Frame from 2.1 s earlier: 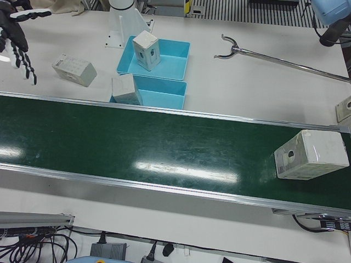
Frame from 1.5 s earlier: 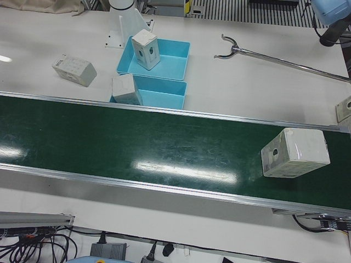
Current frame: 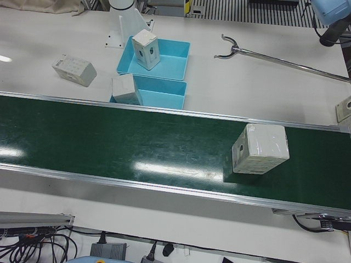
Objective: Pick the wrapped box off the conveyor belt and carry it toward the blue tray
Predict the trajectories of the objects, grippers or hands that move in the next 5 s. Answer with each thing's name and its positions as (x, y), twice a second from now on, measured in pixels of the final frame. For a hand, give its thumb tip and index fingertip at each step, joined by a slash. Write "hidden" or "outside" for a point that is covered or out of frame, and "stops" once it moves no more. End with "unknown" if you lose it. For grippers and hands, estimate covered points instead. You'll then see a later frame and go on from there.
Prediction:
large plastic-wrapped white box: (259, 149) (248, 148) (239, 146) (229, 145) (216, 144) (204, 142) (193, 141) (181, 140) (170, 138) (159, 137) (148, 136)

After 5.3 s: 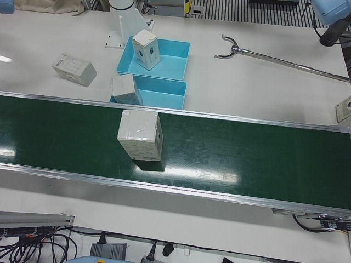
large plastic-wrapped white box: (141, 135) (127, 133) (116, 132) (105, 131) (95, 130) (86, 129) (76, 128) (66, 126) (56, 125) (45, 124) (36, 123)

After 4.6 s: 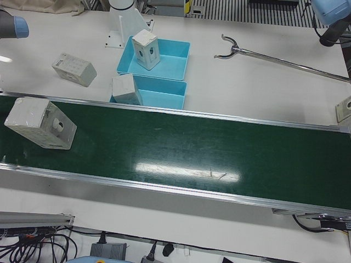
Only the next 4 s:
large plastic-wrapped white box: (42, 123) (34, 122) (26, 121) (16, 120) (7, 119) (2, 117) (6, 101) (19, 67) (55, 40)
five-fingered robot hand: outside outside outside outside outside outside (6, 75)/(3, 117) (11, 40)/(7, 80) (40, 15)/(40, 47)

